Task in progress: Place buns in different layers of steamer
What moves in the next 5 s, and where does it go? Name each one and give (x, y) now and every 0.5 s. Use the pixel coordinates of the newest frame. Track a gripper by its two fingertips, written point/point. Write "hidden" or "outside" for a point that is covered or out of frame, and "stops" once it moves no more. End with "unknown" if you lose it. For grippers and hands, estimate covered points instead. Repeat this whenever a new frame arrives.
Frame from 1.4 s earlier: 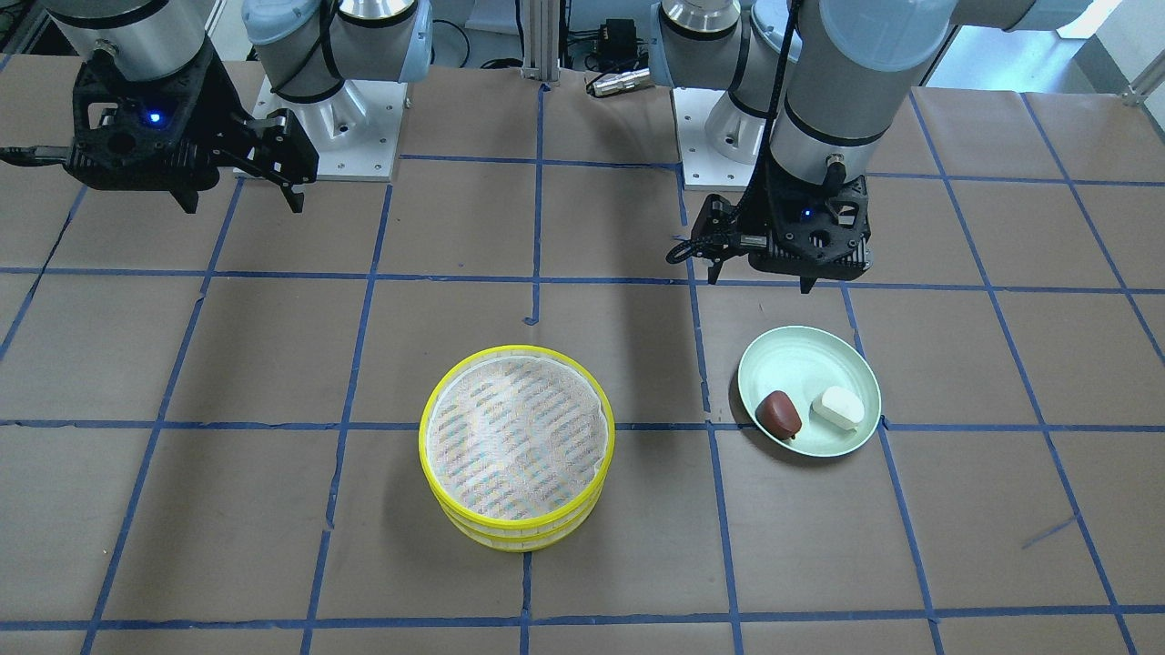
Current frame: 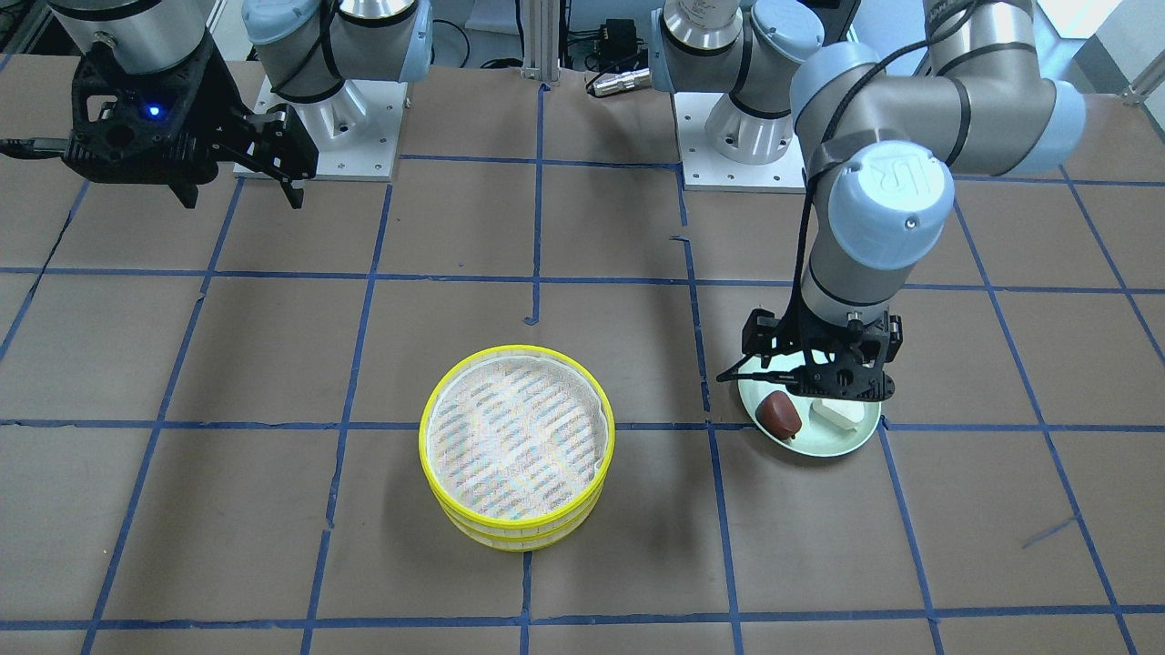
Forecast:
white bun: (837, 408) hidden hidden hidden hidden hidden hidden (886, 386) (851, 379) (809, 372) (767, 387)
yellow-rimmed steamer layer: (517, 438) (517, 438) (517, 438) (517, 438) (517, 438) (517, 438) (517, 438) (517, 438) (513, 438) (508, 438) (416, 416)
robot's left gripper: (845, 364)/(768, 359) (866, 406)/(794, 397) (887, 401)/(816, 394) (876, 397)/(811, 390) (870, 398)/(812, 392) (853, 405)/(837, 404) (881, 418)/(875, 417) (888, 376)/(882, 376) (842, 359)/(836, 358) (807, 355)/(801, 355) (788, 358)/(782, 358)
robot's right gripper: (295, 203)/(198, 202) (294, 198)/(198, 197) (293, 195)/(197, 193) (293, 193)/(196, 191) (293, 198)/(196, 197) (297, 218)/(200, 221) (386, 328)/(297, 333) (426, 411)/(344, 414) (443, 440)/(378, 443) (422, 441)/(407, 442) (394, 418)/(387, 418)

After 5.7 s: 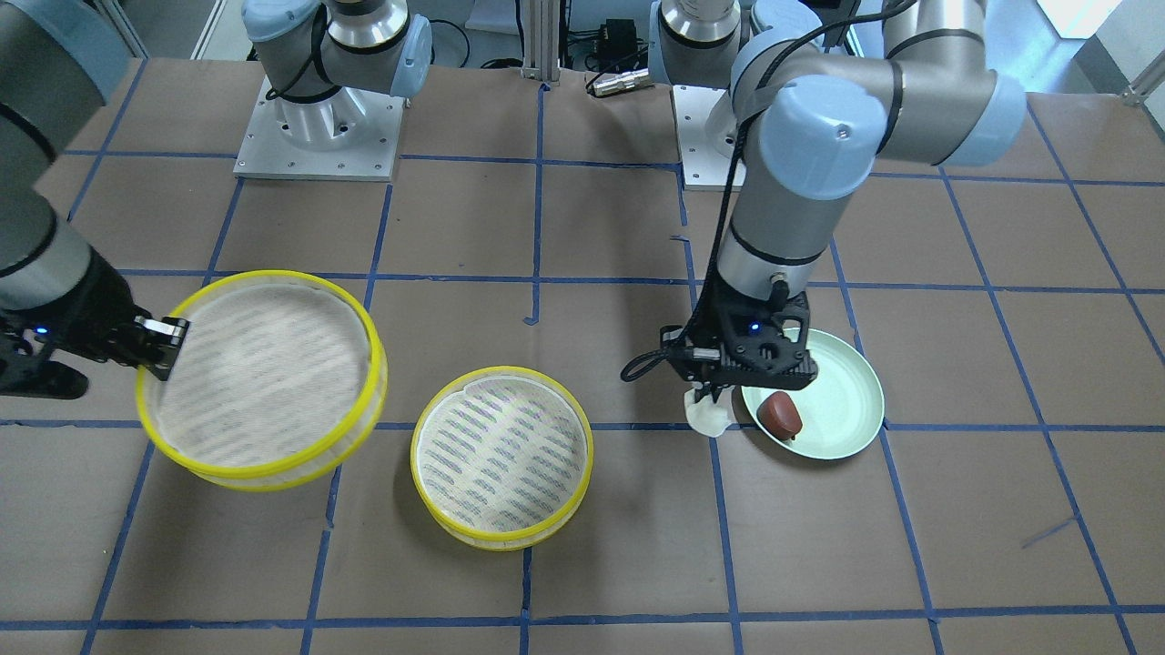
white bun: (708, 413) (603, 458) (551, 448) (513, 433) hidden hidden hidden hidden hidden hidden hidden
yellow-rimmed steamer layer: (264, 378) (160, 359) (147, 357) (165, 362) (272, 396) (379, 430) (459, 454) (475, 451) (490, 448) stops
robot's left gripper: (709, 398)/(703, 397) (601, 444)/(596, 444) (547, 442)/(526, 442) (575, 430)/(501, 426) (694, 459)/(616, 454) (808, 441)/(734, 438) (809, 405)/(744, 405) (817, 398)/(753, 397) (820, 403)/(756, 401) (814, 412)/(768, 411) (795, 415)/(788, 415)
robot's right gripper: (170, 370)/(163, 369) (56, 349)/(48, 348) (51, 347)/(44, 346) (57, 346)/(50, 345) (118, 359)/(111, 358) (281, 398)/(274, 396) (384, 419)/(378, 417) (399, 418)/(393, 416) (407, 414)/(401, 412) (416, 411)/(410, 409) (421, 407)/(414, 405)

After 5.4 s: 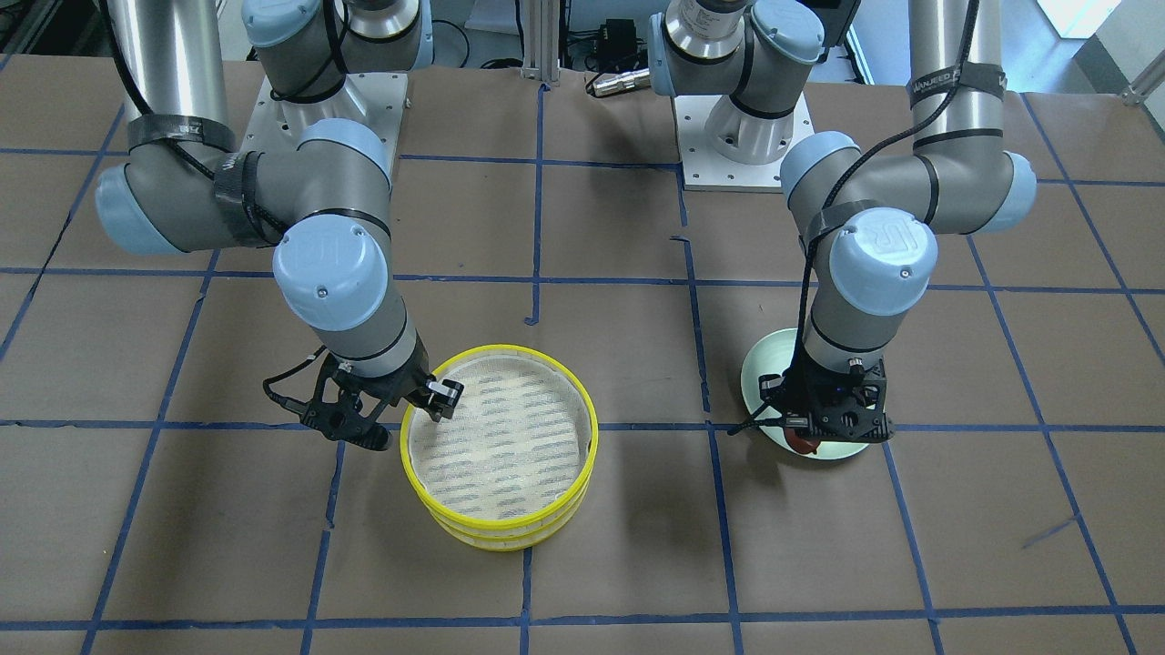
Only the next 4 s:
brown bun: (801, 433) (770, 391) (720, 385) (656, 407) (590, 422) (522, 422) (454, 422) (435, 422) (435, 422)
robot's left gripper: (803, 420)/(799, 420) (780, 378)/(775, 377) (724, 374)/(720, 373) (686, 411)/(681, 410) (574, 410)/(568, 410) (536, 409)/(486, 408) (559, 410)/(478, 400) (681, 401)/(597, 381) (856, 325)/(774, 310)
robot's right gripper: (431, 409)/(402, 398) (384, 409)/(310, 391) (299, 306)/(209, 294) (320, 238)/(224, 234) (287, 233)/(186, 232) (266, 228)/(164, 225) stops

